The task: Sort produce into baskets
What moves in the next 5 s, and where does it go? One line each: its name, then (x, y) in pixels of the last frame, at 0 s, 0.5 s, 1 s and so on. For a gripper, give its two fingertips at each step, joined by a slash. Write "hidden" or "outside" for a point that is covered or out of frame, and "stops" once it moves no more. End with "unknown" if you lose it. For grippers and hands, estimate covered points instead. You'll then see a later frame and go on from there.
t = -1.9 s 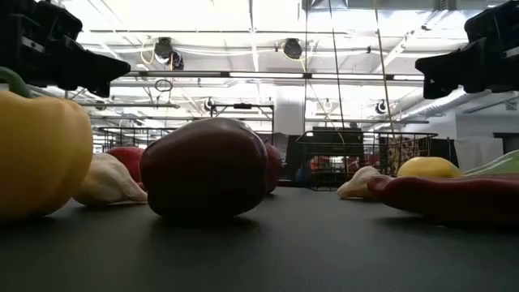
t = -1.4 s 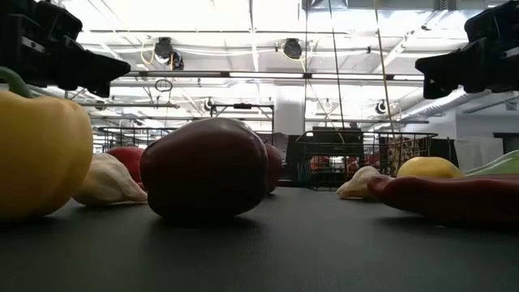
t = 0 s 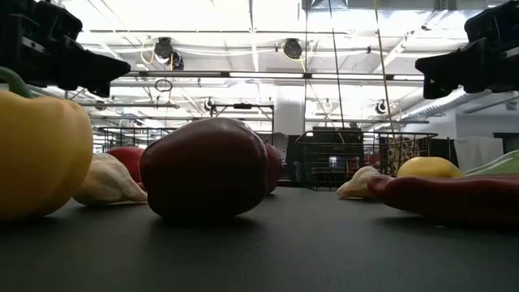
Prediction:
right gripper: (415, 63)/(416, 67) (415, 63)/(416, 67) (415, 63)/(416, 67) (415, 63)/(416, 67) (415, 63)/(416, 67) (415, 63)/(416, 67) (415, 63)/(416, 67) (415, 63)/(416, 67) (413, 68)/(414, 72) (406, 81)/(407, 85) (401, 91)/(402, 96)

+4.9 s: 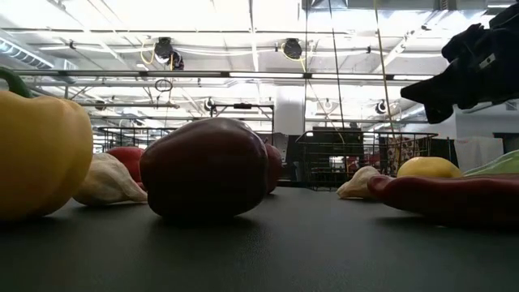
small red chili pepper: (146, 188) (146, 188) (146, 188) (146, 188) (146, 188) (146, 188) (146, 188) (146, 188) (146, 188) (146, 188) (153, 171)
left gripper: outside outside (195, 6)/(193, 10) (197, 11)/(194, 16) (185, 41)/(177, 46) (168, 89)/(153, 94) (152, 136)/(130, 141) (151, 165)/(125, 166) (150, 189)/(124, 188) (149, 194)/(136, 192) (155, 175)/(147, 174)
right gripper: (401, 91)/(402, 96) (401, 90)/(402, 95) (395, 41)/(396, 46) (379, 40)/(381, 45) (363, 71)/(366, 76) (349, 87)/(352, 92) (335, 104)/(339, 108) (331, 102)/(335, 106) stops

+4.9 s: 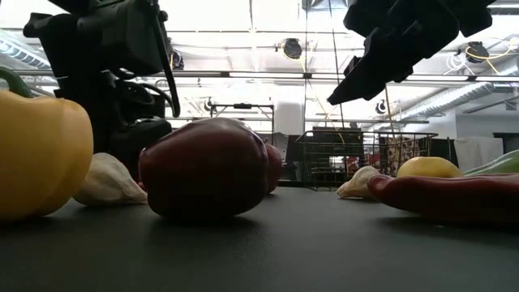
small red chili pepper: (148, 187) (175, 105) hidden hidden hidden (208, 20) hidden hidden hidden hidden hidden
left gripper: (149, 192)/(141, 191) (177, 108)/(170, 107) outside outside outside (216, 41)/(209, 47) (211, 109)/(205, 109) (218, 85)/(208, 89) (214, 40)/(205, 56) (207, 26)/(199, 45) (200, 19)/(194, 39)
right gripper: (328, 100)/(332, 104) (326, 98)/(331, 102) (324, 94)/(328, 98) (323, 92)/(327, 96) (325, 93)/(328, 97) (325, 94)/(329, 98) (326, 95)/(330, 99) (327, 96)/(331, 100) (330, 97)/(334, 102) (307, 117)/(307, 118) (278, 141)/(272, 139)

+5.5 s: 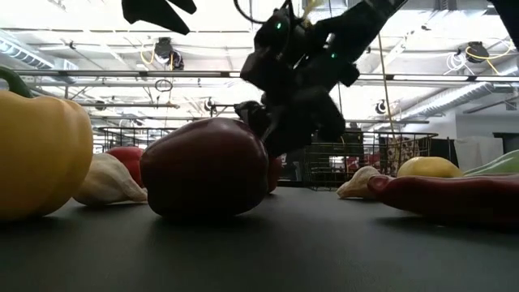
small red chili pepper: hidden hidden hidden hidden (272, 105) (268, 100) (264, 96) (261, 92) (258, 91) stops
left gripper: (194, 12)/(188, 33) (192, 9)/(186, 31) (189, 6)/(184, 28) (190, 8)/(184, 29) (198, 33)/(191, 47) (233, 58)/(226, 64) (252, 80)/(247, 83) (252, 92)/(248, 97) stops
right gripper: (249, 165)/(237, 159) (253, 178)/(237, 173) (253, 187)/(242, 183) (261, 171)/(255, 168) (277, 111)/(272, 106) (274, 106)/(270, 101) (269, 102)/(266, 97) (264, 99)/(261, 94) (261, 98)/(259, 93) stops

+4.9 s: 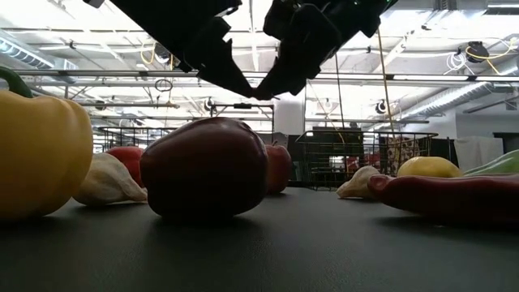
small red chili pepper: (256, 93) (255, 92) (254, 91) (253, 91) (253, 91) (253, 90) (255, 88) (255, 76) (261, 65) (237, 60) (212, 94)
left gripper: (253, 94)/(249, 97) (256, 92)/(253, 97) (257, 92)/(255, 97) (245, 101)/(240, 102) (247, 97)/(244, 100) (249, 94)/(246, 98) (251, 92)/(247, 97) (247, 75)/(245, 84) (257, 62)/(254, 73) (232, 56)/(229, 66) (212, 92)/(208, 99)
right gripper: (259, 99)/(255, 94) (256, 97)/(253, 92) (255, 97)/(252, 92) (255, 97)/(252, 91) (255, 97)/(252, 91) (254, 97)/(251, 89) (270, 84)/(268, 70) (332, 58)/(337, 44) (343, 77)/(341, 72) (344, 78)/(342, 73) (349, 81)/(347, 77)

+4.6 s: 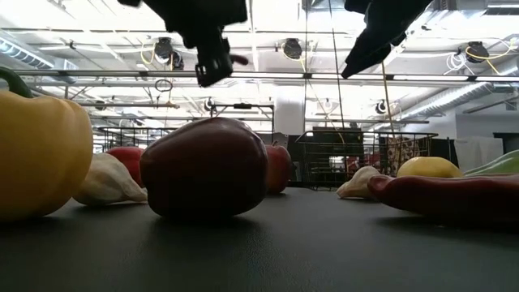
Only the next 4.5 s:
small red chili pepper: (233, 59) (212, 94) hidden hidden hidden hidden hidden hidden hidden hidden
left gripper: (227, 55)/(225, 65) (210, 102)/(206, 108) (207, 126)/(199, 132) (218, 48)/(210, 75) (211, 35)/(201, 50) (208, 36)/(196, 43) (209, 36)/(198, 43) (210, 43)/(200, 48) stops
right gripper: (344, 78)/(342, 73) (350, 82)/(348, 78) (354, 86)/(352, 81) (354, 85)/(351, 80) (370, 114)/(367, 109) (375, 138)/(369, 133) (379, 174)/(360, 170) (380, 194)/(361, 188) (377, 194)/(362, 188) (374, 191)/(362, 187)

